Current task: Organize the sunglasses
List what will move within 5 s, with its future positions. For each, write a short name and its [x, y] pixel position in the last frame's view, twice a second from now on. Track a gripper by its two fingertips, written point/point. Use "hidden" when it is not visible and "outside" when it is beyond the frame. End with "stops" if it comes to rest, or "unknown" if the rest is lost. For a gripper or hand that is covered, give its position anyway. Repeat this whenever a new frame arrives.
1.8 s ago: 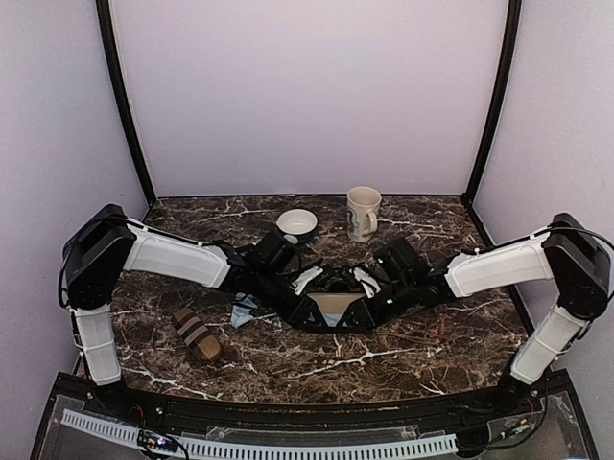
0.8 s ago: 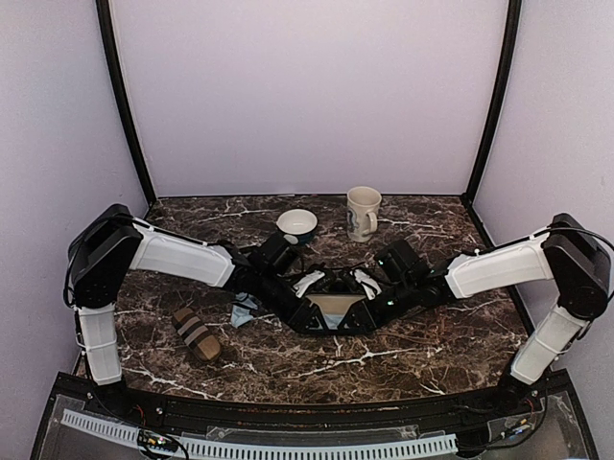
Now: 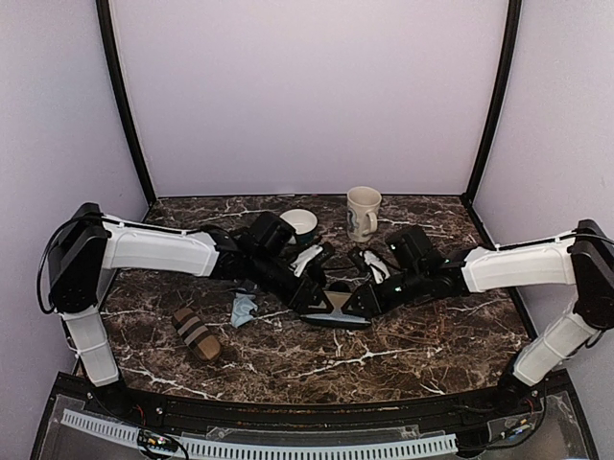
dark aviator sunglasses: [336, 279] [336, 279] [336, 279] [336, 279] [340, 280] [346, 281] [347, 265] [347, 282] [345, 310] [344, 317] [343, 323]
robot's left gripper: [319, 301]/[330, 309] [295, 261]/[310, 265] [296, 257]/[312, 261] [298, 258]/[313, 261] [299, 260]/[314, 263] [299, 261]/[314, 264] [297, 257]/[313, 261] [292, 254]/[303, 261] [320, 291]/[326, 298] [331, 302]/[335, 307] [337, 317]/[341, 322]
robot's right gripper: [343, 310]/[353, 306] [355, 255]/[368, 255] [367, 266]/[381, 266] [368, 263]/[377, 263] [372, 265]/[375, 265] [379, 250]/[380, 250] [381, 215]/[382, 215] [363, 234]/[364, 233] [354, 246]/[355, 245] [352, 246]/[353, 246] [347, 254]/[348, 253]

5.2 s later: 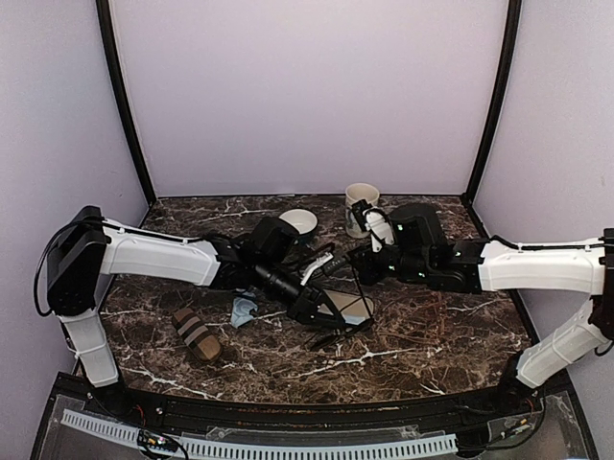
dark aviator sunglasses: [343, 324] [347, 335] [348, 335] [345, 329] [343, 323] [342, 318] [341, 312] [340, 306] [339, 301] stops
robot's left gripper: [340, 318]/[342, 324] [334, 307]/[342, 319] [331, 300]/[341, 321] [310, 316]/[321, 336] [295, 303]/[310, 299] [304, 312]/[318, 293] [315, 317]/[326, 294] [318, 313]/[326, 292] stops
robot's right gripper: [346, 256]/[347, 256] [347, 266]/[348, 265] [350, 267]/[351, 267] [352, 262]/[353, 262] [363, 248]/[364, 248] [372, 236]/[373, 236] [372, 232]/[373, 232] stops

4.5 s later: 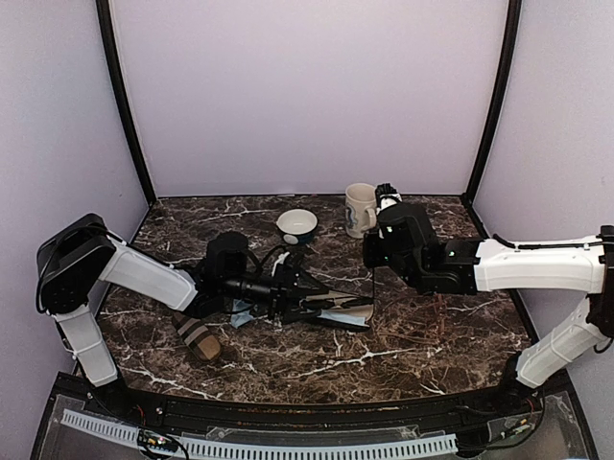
dark aviator sunglasses: [339, 301] [339, 300] [340, 299] [340, 301] [338, 325] [332, 378] [330, 378] [324, 379] [323, 379] [323, 379] [330, 387]
robot's left gripper: [320, 313]/[327, 292] [320, 314]/[326, 295] [319, 313]/[325, 297] [320, 314]/[325, 300] [319, 315]/[324, 305] [313, 310]/[321, 303] [297, 324]/[310, 328] [293, 321]/[308, 326] [288, 322]/[305, 327] stops
robot's right gripper: [372, 232]/[373, 231] [373, 231]/[374, 231] [373, 232]/[374, 232] [363, 234]/[374, 232] [342, 245]/[357, 243] [338, 260]/[353, 257] [352, 335]/[373, 331] [356, 377]/[380, 372] [354, 386]/[379, 384] [363, 387]/[375, 387] [371, 372]/[375, 373]

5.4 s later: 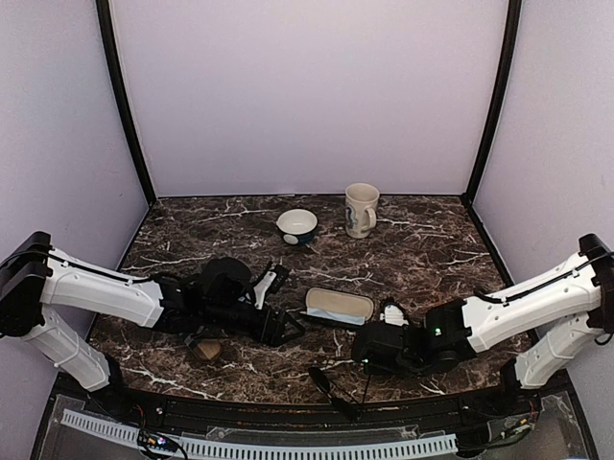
dark aviator sunglasses: [337, 393] [330, 367] [335, 349] [336, 330] [333, 314] [332, 307] stops
robot's left gripper: [285, 324]/[304, 332] [289, 305]/[307, 316] [286, 298]/[305, 297] [287, 315]/[304, 308] [296, 308]/[307, 305] [303, 314]/[315, 317] [307, 312]/[315, 315] [310, 312]/[319, 317] [310, 312]/[317, 317] [309, 311]/[317, 316] [307, 307]/[317, 312]
robot's right gripper: [373, 353]/[374, 353] [362, 315]/[364, 315] [360, 267]/[361, 267] [371, 252]/[373, 251] [371, 241]/[373, 241] stops

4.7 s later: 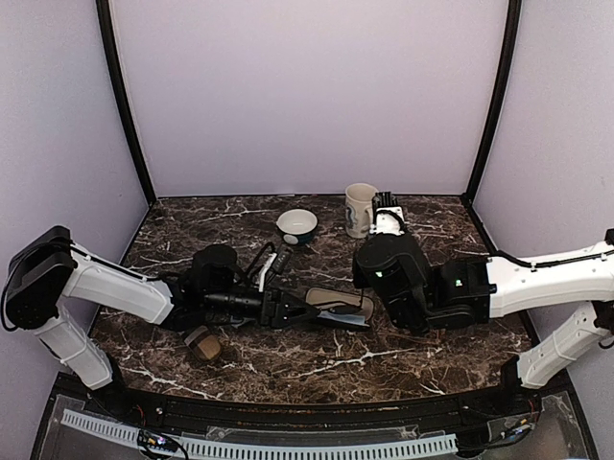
robot's left gripper: [307, 307]/[316, 313] [307, 308]/[317, 314] [304, 305]/[314, 310] [303, 307]/[313, 311] [303, 307]/[312, 311] [300, 309]/[310, 313] [299, 311]/[309, 314] [298, 310]/[308, 314] [298, 310]/[309, 313] [298, 311]/[308, 313] [294, 304]/[306, 308]
robot's right gripper: [370, 236]/[371, 236] [371, 238]/[372, 238] [372, 238]/[373, 238] [372, 238]/[373, 238] [372, 239]/[373, 239] [362, 242]/[373, 241] [352, 242]/[373, 240] [359, 229]/[392, 231] [347, 255]/[379, 254] [340, 263]/[371, 261] [338, 263]/[368, 261]

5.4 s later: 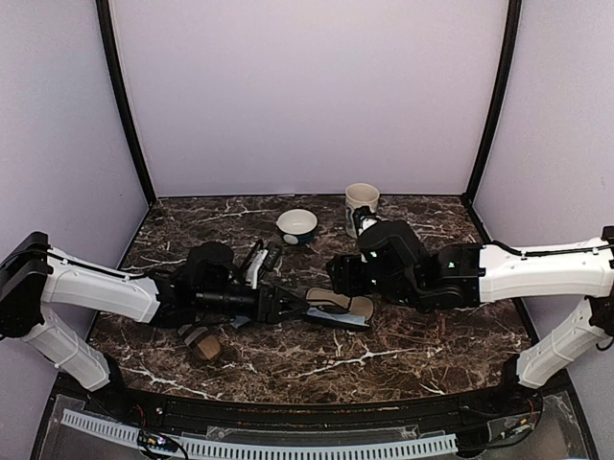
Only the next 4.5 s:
robot's left gripper: [295, 303]/[307, 307] [296, 305]/[308, 308] [297, 304]/[308, 307] [298, 304]/[307, 310] [297, 308]/[305, 306] [305, 315]/[314, 306] [307, 319]/[315, 310] stops
robot's right gripper: [328, 265]/[358, 263] [304, 275]/[333, 272] [300, 285]/[327, 282] [321, 277]/[347, 275] [337, 296]/[361, 284] [328, 328]/[346, 300] [322, 331]/[334, 306] [321, 331]/[331, 310] [323, 329]/[330, 315] [324, 327]/[328, 318]

